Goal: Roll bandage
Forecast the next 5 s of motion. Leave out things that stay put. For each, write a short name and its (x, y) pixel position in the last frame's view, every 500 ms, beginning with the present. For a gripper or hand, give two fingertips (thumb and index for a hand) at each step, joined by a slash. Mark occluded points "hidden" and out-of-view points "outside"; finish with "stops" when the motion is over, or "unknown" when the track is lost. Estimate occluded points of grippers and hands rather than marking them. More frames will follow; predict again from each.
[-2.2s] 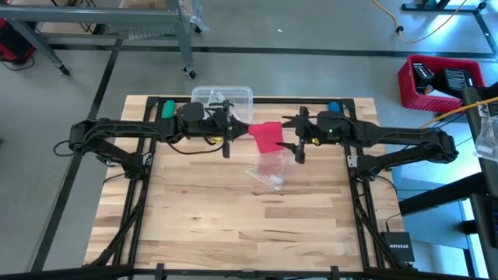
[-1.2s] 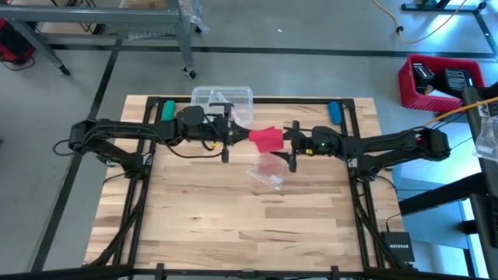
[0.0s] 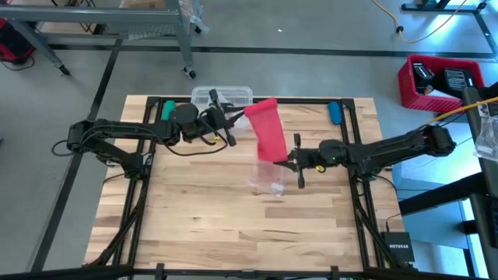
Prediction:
red bandage: (267, 128) (266, 134) (272, 160) (270, 164) (269, 148) (268, 144) (266, 154) (263, 156) (263, 153) (264, 163) (264, 164)
clear plastic wrapper: (269, 176) (269, 193) (267, 204) stops
robot's left gripper: (248, 108)/(248, 108) (244, 104)/(245, 105) (249, 113)/(250, 114) (257, 139)/(257, 140) (259, 156)/(259, 157) (259, 165)/(259, 165) (257, 167)/(257, 168) (256, 163)/(256, 164) (255, 167)/(255, 168) (257, 164)/(257, 164) (257, 156)/(257, 157)
robot's right gripper: (274, 164)/(274, 164) (276, 179)/(276, 179) (279, 183)/(278, 182) (278, 159)/(278, 158) (274, 112)/(274, 112) (271, 102)/(271, 102) (261, 129)/(263, 123) (261, 132)/(265, 121) (265, 136)/(269, 122) (294, 149)/(296, 134) (300, 175)/(302, 162)

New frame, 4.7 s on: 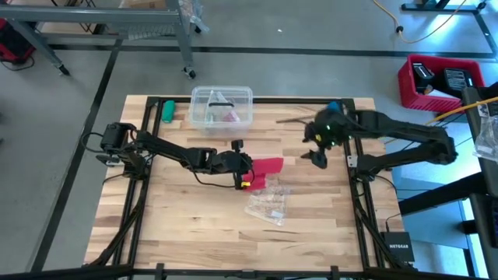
red bandage: (263, 170) (265, 160) (267, 150) (267, 155) (274, 146) (279, 134) (280, 128) (280, 135) (270, 144) (257, 151) (257, 149)
robot's left gripper: (257, 163)/(257, 164) (259, 147)/(259, 147) (260, 142)/(260, 142) (258, 138)/(258, 138) (258, 158)/(258, 159) (257, 169)/(257, 169) (257, 178)/(257, 178) (259, 186)/(258, 187) (257, 182)/(257, 183) (249, 177)/(249, 178) (250, 169)/(250, 169)
robot's right gripper: (302, 159)/(303, 144) (288, 172)/(290, 159) (272, 166)/(275, 153) (270, 171)/(270, 170) (283, 127)/(283, 126) (289, 97)/(289, 97) (294, 73)/(294, 72) (291, 75)/(293, 73) (286, 102)/(294, 89) (277, 119)/(282, 107) (294, 128)/(298, 113)

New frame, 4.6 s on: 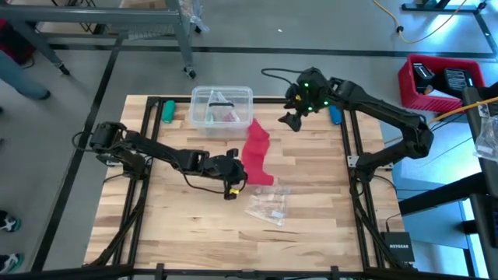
red bandage: (256, 154) (257, 148) (258, 143) (259, 138) (260, 135) (258, 127) (256, 123) (265, 139) (270, 158) (271, 152) (270, 144)
robot's left gripper: (249, 177)/(249, 178) (250, 158)/(250, 159) (245, 129)/(245, 129) (247, 128)/(247, 128) (247, 126)/(247, 126) (231, 105)/(231, 105) (223, 83)/(223, 83) (240, 97)/(241, 98) (255, 128)/(255, 129) (260, 154)/(260, 155) (260, 165)/(260, 165)
robot's right gripper: (280, 120)/(285, 109) (293, 131)/(296, 115) (277, 138)/(278, 121) (266, 143)/(266, 133) (264, 143)/(264, 141) (268, 148)/(268, 148) (274, 166)/(274, 166) (277, 175)/(277, 175) (280, 159)/(280, 159) (275, 131)/(275, 131) (268, 113)/(268, 113)

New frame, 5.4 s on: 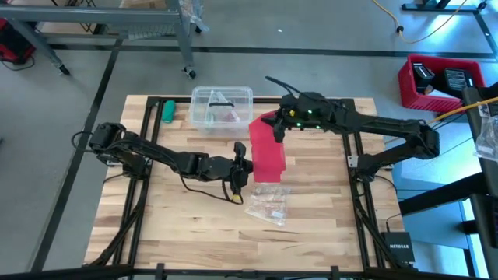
red bandage: (267, 149) (264, 156) (263, 158) (263, 163) (262, 173) (263, 169) (265, 157) (265, 156) (265, 162) (267, 152) (273, 154)
robot's left gripper: (259, 167)/(259, 168) (253, 172)/(253, 173) (254, 175)/(254, 176) (253, 176)/(253, 176) (253, 176)/(253, 176) (254, 164)/(254, 164) (255, 155)/(255, 156) (256, 154)/(256, 155) (256, 154)/(256, 155) (255, 170)/(254, 171) (257, 184)/(257, 184)
robot's right gripper: (262, 118)/(264, 115) (265, 135)/(271, 126) (256, 134)/(260, 125) (266, 134)/(270, 126) (279, 141)/(282, 133) (291, 165)/(291, 152) (282, 170)/(285, 158) (272, 172)/(273, 163) (270, 180)/(270, 179) (274, 123)/(275, 123) (283, 123)/(286, 117)

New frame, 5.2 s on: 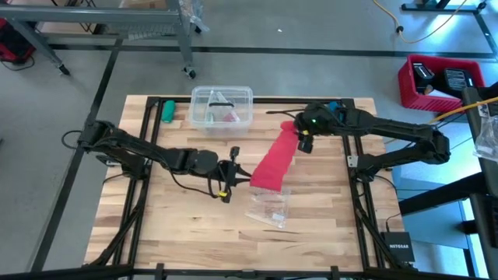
red bandage: (275, 159) (268, 158) (267, 152) stops
robot's left gripper: (255, 178)/(255, 179) (254, 149)/(254, 150) (252, 137)/(252, 138) (253, 138)/(253, 139) (254, 146)/(254, 147) (253, 168)/(253, 168) (255, 145)/(255, 146) stops
robot's right gripper: (295, 133)/(298, 122) (293, 140)/(296, 127) (278, 143)/(280, 130) (268, 143)/(267, 130) (263, 136)/(263, 135) (266, 124)/(266, 123) (265, 135)/(265, 132) (268, 141)/(267, 127) (284, 151)/(284, 137) (273, 159)/(272, 145) (270, 160)/(269, 146)

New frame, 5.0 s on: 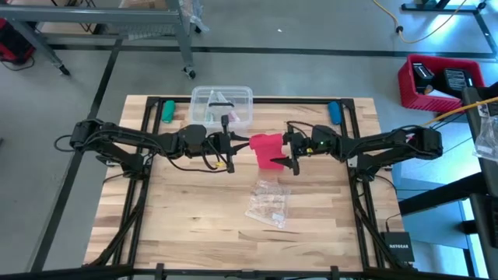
red bandage: (268, 150) (268, 149) (266, 139) (265, 139) (271, 154) (270, 165) (270, 144) (267, 149) (270, 150) (270, 155) (268, 169)
passer-by's hand: outside outside outside (88, 72)/(85, 65) outside (76, 75)/(72, 80) (72, 45)/(68, 49) (82, 61)/(77, 67) (82, 59)/(78, 64) outside outside
robot's left gripper: (254, 141)/(254, 142) (254, 141)/(255, 141) (248, 124)/(249, 125) (242, 104)/(242, 105) (251, 116)/(251, 117) (261, 145)/(261, 146) (262, 168)/(262, 169) (262, 175)/(262, 175) (262, 179)/(262, 180) (259, 184)/(259, 185) (254, 181)/(254, 182)
robot's right gripper: (270, 160)/(269, 146) (267, 156)/(267, 151) (269, 164)/(269, 164) (270, 179)/(270, 179) (272, 186)/(272, 186) (270, 159)/(270, 159) (266, 116)/(266, 115) (253, 123)/(258, 117) (259, 138)/(265, 124) (257, 139)/(264, 129) (269, 158)/(276, 149)

